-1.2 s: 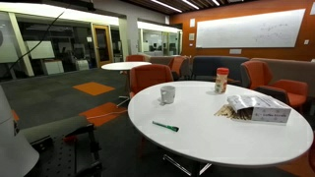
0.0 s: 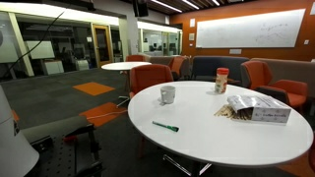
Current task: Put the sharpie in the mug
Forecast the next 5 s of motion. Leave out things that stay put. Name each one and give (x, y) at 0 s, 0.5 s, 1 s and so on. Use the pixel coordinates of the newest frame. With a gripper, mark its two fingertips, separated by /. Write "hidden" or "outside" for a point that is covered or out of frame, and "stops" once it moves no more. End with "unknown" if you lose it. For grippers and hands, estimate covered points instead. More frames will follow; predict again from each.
green sharpie marker: (166, 126) (166, 126) (166, 126) (166, 126) (166, 126) (166, 126) (166, 126) (167, 122) (168, 118) (176, 103) (178, 93)
gripper: (146, 18)/(140, 18) (153, 65)/(149, 56) (161, 91)/(160, 80) (161, 108)/(163, 96) (165, 122)/(169, 110) (170, 130)/(175, 119) (175, 131)/(178, 126) (177, 129)/(177, 128) (179, 121)/(180, 119) (187, 102)/(187, 101) (189, 90)/(188, 89)

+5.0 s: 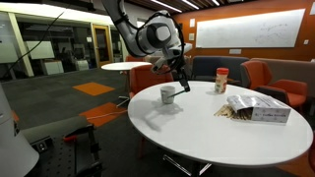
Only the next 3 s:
green sharpie marker: (178, 93) (175, 85) (174, 82) (173, 86) (171, 91) stops
gripper: (189, 90)/(188, 89) (184, 77)/(184, 77) (182, 74)/(181, 74) (179, 78)/(178, 78) (177, 81)/(175, 80) (179, 76)/(174, 74) (181, 68)/(172, 67)

